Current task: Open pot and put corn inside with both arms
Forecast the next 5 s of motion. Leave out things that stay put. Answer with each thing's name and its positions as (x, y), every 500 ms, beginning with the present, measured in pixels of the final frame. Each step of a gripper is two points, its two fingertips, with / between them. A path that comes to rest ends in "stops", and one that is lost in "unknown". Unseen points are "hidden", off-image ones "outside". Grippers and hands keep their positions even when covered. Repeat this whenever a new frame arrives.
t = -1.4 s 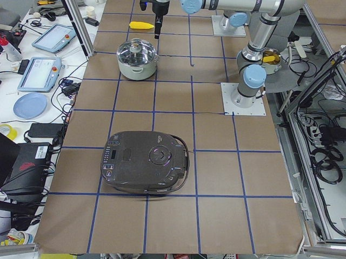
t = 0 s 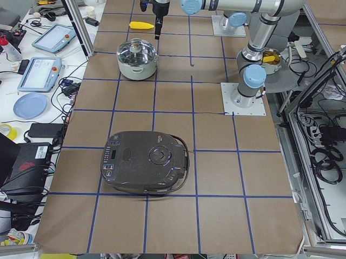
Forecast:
robot's left gripper: (157, 41)/(158, 30) (157, 41)/(158, 31) (157, 42)/(158, 31) (157, 42)/(158, 31) (154, 45)/(154, 34) (148, 47)/(147, 36) (143, 48)/(143, 38) (141, 49)/(140, 39) (139, 50)/(138, 41) stops
robot's right gripper: outside outside outside outside outside (140, 12)/(141, 6) (135, 21)/(136, 15) (136, 29)/(137, 22) (139, 31)/(140, 25) (137, 28)/(137, 25) (133, 22)/(133, 19)

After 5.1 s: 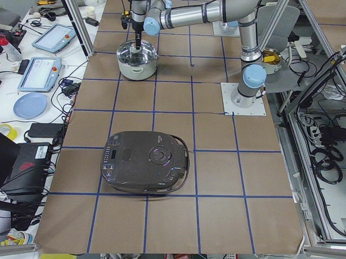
glass pot lid: (136, 51) (136, 51) (136, 51) (136, 51) (136, 51) (135, 51) (134, 49) (133, 54) (133, 64) (134, 75) (137, 86)
yellow corn cob: hidden hidden hidden (137, 15) (137, 15) (137, 15) hidden hidden (138, 27) (138, 36) (138, 46)
robot's left gripper: (138, 50)/(138, 43) (137, 50)/(137, 44) (135, 50)/(135, 42) (133, 50)/(133, 43) (133, 52)/(133, 45) (132, 50)/(132, 45) (131, 47)/(131, 42) (129, 50)/(129, 45) (128, 61)/(129, 56) (130, 74)/(130, 68) (132, 84)/(133, 78)
robot's right gripper: (133, 21)/(133, 19) (131, 18)/(131, 15) (131, 20)/(132, 18) (133, 22)/(133, 20) (133, 23)/(133, 20) (133, 23)/(134, 21) (135, 23)/(135, 20) (137, 23)/(138, 21) (139, 29)/(140, 27) (137, 40)/(138, 37) (137, 49)/(138, 46)

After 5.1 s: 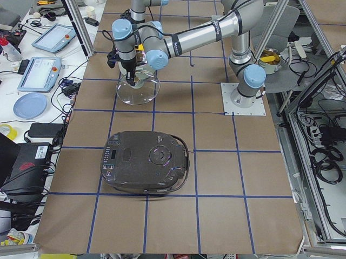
glass pot lid: (137, 87) (141, 94) (144, 100) (147, 105) (148, 107) (149, 109) stops
yellow corn cob: (138, 47) (137, 51) (136, 54) (135, 57) (135, 58) stops
robot's left gripper: (133, 85)/(134, 79) (134, 94)/(135, 87) (139, 100)/(140, 94) (144, 105)/(146, 99) (146, 108)/(147, 102) (146, 109)/(147, 99) (145, 100)/(147, 88) (147, 80)/(149, 68) (152, 57)/(151, 45) (155, 44)/(154, 32) (159, 41)/(159, 29)
robot's right gripper: (137, 50)/(138, 47) (136, 55)/(137, 52) (135, 57)/(137, 49) (137, 46)/(138, 38) (141, 17)/(141, 9) outside outside outside stops

